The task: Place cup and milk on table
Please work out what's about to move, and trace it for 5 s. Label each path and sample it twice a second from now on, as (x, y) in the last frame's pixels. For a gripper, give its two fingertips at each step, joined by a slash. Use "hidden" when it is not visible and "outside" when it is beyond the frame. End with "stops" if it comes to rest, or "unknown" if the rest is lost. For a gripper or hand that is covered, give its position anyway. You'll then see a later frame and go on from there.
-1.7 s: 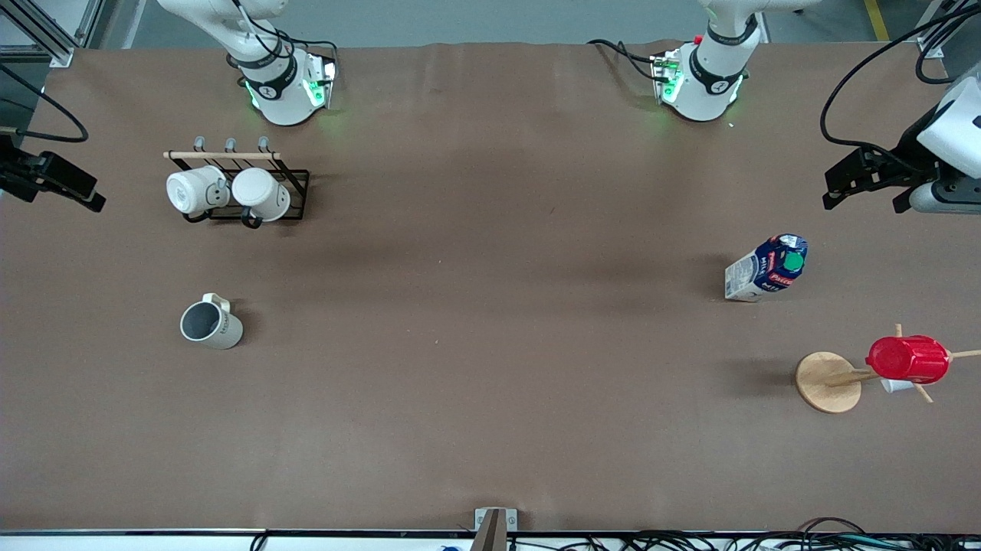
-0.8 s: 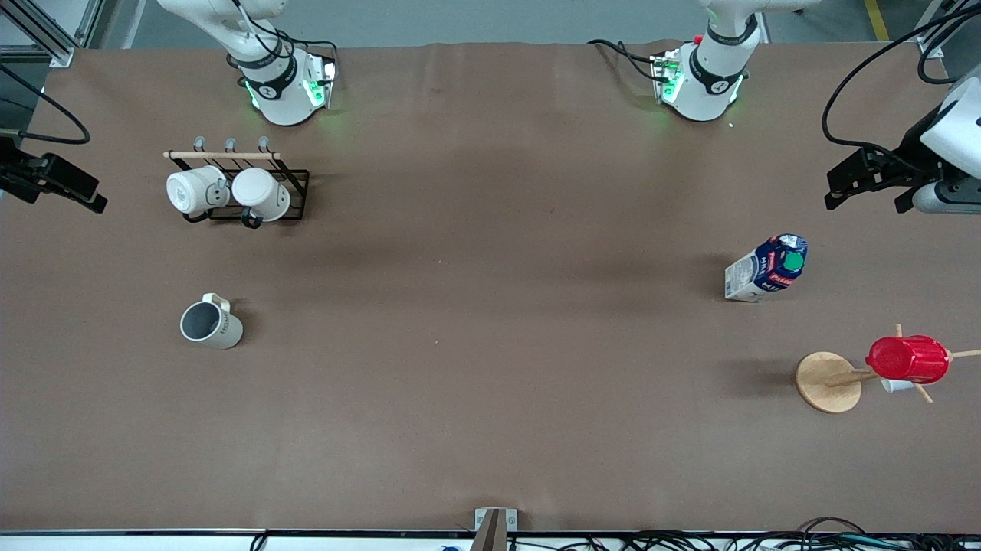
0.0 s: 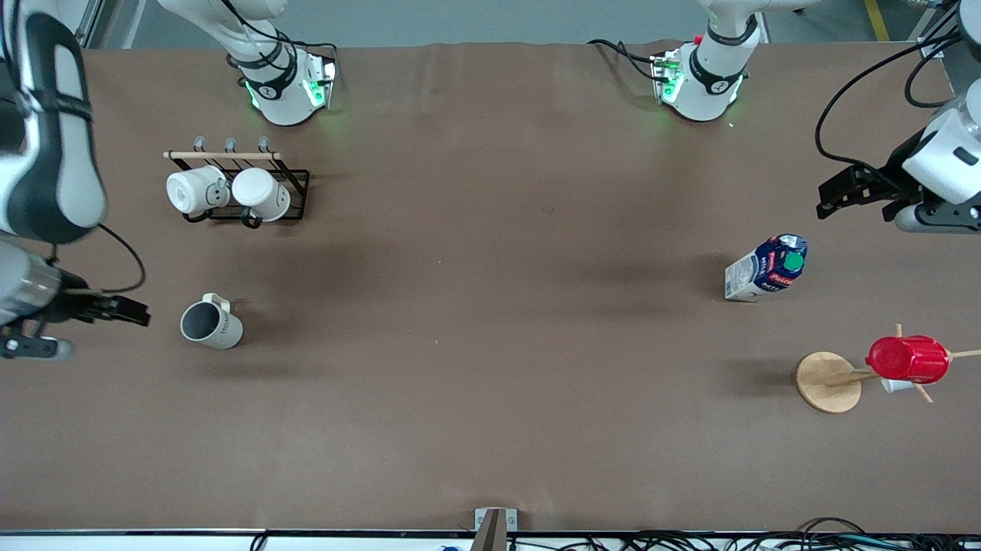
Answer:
grey mug: (212, 321) (212, 322) (212, 323) (213, 324) (233, 317) (327, 301) (449, 274) (492, 264) stops
blue and white milk carton: (765, 269) (765, 269) (765, 269) (765, 269) (765, 269) (768, 271) (774, 278) (739, 284) (654, 278) (570, 272) (543, 270)
robot's left gripper: (822, 214)/(882, 216) (801, 248)/(853, 252) (784, 259)/(833, 263) (776, 260)/(822, 264) (766, 260)/(811, 264) (773, 263)/(797, 265) (786, 268)/(793, 269) (756, 271)/(764, 273) (652, 258)/(660, 260) (568, 254)/(576, 256) (538, 270)/(545, 271)
robot's right gripper: (93, 316)/(143, 320) (150, 329)/(194, 328) (164, 328)/(203, 327) (184, 335)/(192, 334) (194, 327)/(196, 327) (312, 309)/(314, 309) (432, 280)/(434, 280) (476, 271)/(478, 270) (475, 277)/(488, 273) (433, 288)/(478, 281) (243, 277)/(298, 293)

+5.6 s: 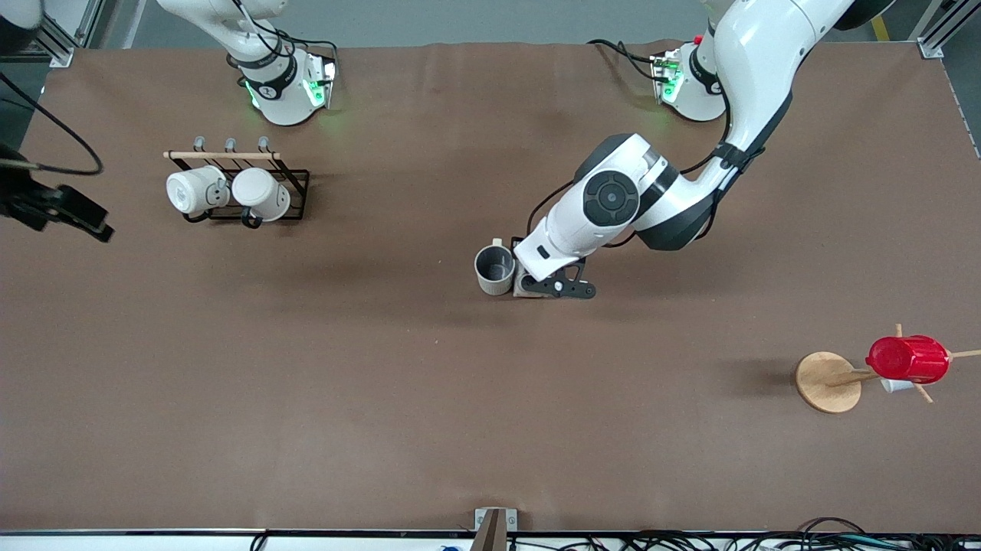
robot's left gripper: (530, 260)/(538, 261) (536, 253)/(545, 254) (536, 252)/(546, 254) (526, 250)/(556, 254) (523, 245)/(568, 253) (612, 250)/(664, 251) (737, 234)/(794, 235) (812, 200)/(874, 203) (833, 185)/(898, 190) (828, 198)/(893, 203) (831, 202)/(895, 205)
robot's right gripper: (45, 225)/(105, 235) (23, 208)/(89, 216) (35, 215)/(100, 220) stops

